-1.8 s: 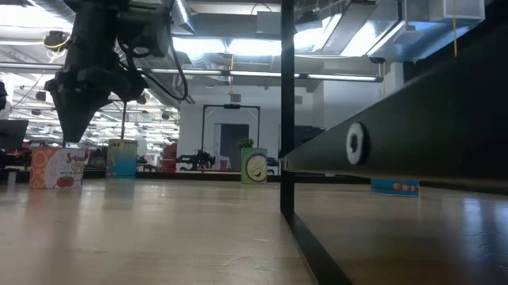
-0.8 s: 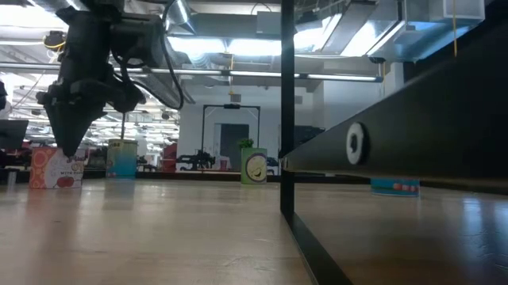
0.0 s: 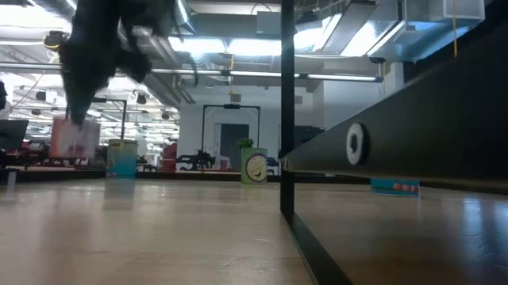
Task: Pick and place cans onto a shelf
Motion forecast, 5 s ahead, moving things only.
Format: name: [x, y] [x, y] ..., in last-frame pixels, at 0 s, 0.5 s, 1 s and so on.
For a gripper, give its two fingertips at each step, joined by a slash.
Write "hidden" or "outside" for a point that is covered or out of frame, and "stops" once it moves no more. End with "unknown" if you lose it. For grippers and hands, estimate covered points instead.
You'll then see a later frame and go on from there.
orange and white soup can: [75, 139] [158, 21] hidden hidden hidden [312, 3] [315, 10] [318, 17] [320, 11] stops
robot's left gripper: [77, 122]/[77, 122] [157, 6]/[157, 6] outside outside outside outside outside [299, 13]/[299, 13] outside outside outside

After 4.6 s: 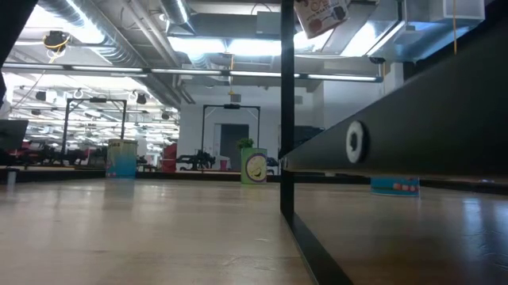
robot's right gripper: outside outside outside/[328, 2] outside/[330, 2] [330, 2]/[330, 2] [331, 2]/[331, 2] [334, 4]/[334, 4] outside outside outside outside

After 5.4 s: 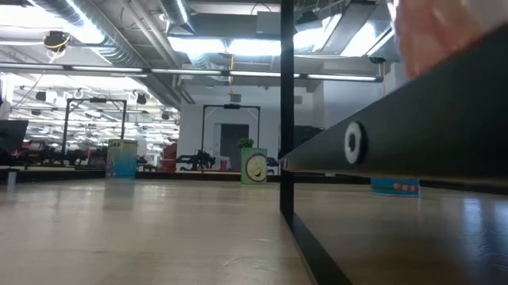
orange and white soup can: [454, 36] [473, 46] [474, 50] stops
robot's left gripper: outside outside outside outside outside outside [177, 42]/[177, 42] [138, 101]/[139, 101] [132, 111]/[133, 111] [132, 123]/[135, 124] [134, 138]/[137, 139]

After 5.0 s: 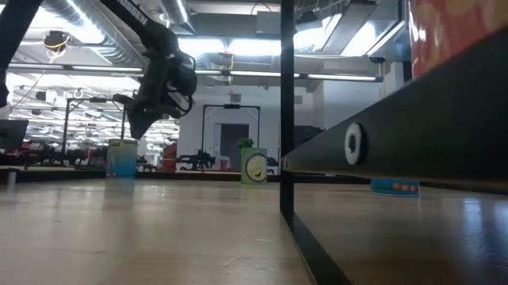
blue and yellow can: [121, 159] [120, 159] [119, 159] [118, 159] [141, 125] [201, 70] [245, 19] [317, 8] [367, 2] [332, 11] [337, 2]
robot's left gripper: [134, 138]/[137, 139] [132, 138]/[134, 140] [128, 141]/[131, 143] [129, 145]/[129, 145] [143, 113]/[143, 113] [200, 50]/[200, 50] outside outside outside outside outside

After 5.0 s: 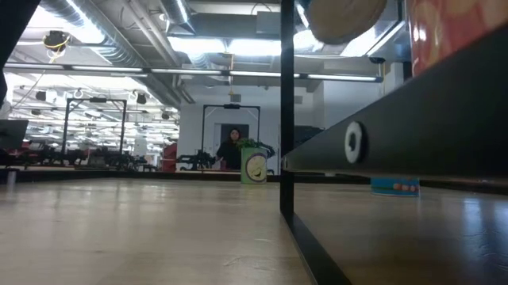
blue and yellow can: [337, 2] [355, 2] [366, 8] [368, 17] [366, 31] [364, 46] hidden hidden hidden hidden hidden
black metal shelf: [397, 135] [397, 135] [397, 135] [397, 135] [395, 134] [393, 134] [367, 139] [364, 141] [361, 141] [357, 141] [342, 141]
robot's left gripper: outside outside outside outside outside outside [304, 30]/[304, 30] [309, 28]/[309, 28] [325, 19]/[317, 20] outside outside

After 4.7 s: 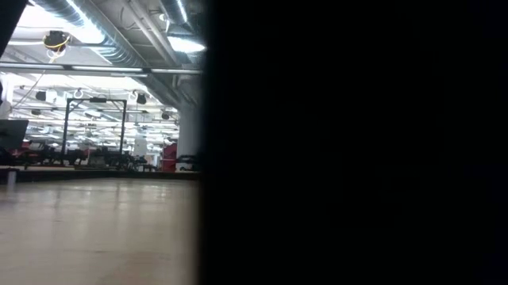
black metal shelf: [355, 141] [342, 141] stops
robot's left gripper: outside outside outside [122, 50]/[122, 50] [115, 55]/[115, 55] [110, 55]/[110, 55] [107, 55]/[107, 55] [98, 44]/[98, 44] outside outside [166, 1]/[166, 1]
robot's right gripper: outside outside outside [463, 68]/[463, 68] [423, 101]/[423, 101] [393, 104]/[393, 104] [389, 76]/[389, 76] [408, 63]/[408, 63] [410, 35]/[405, 41] [384, 78]/[383, 83] [401, 120]/[402, 123]

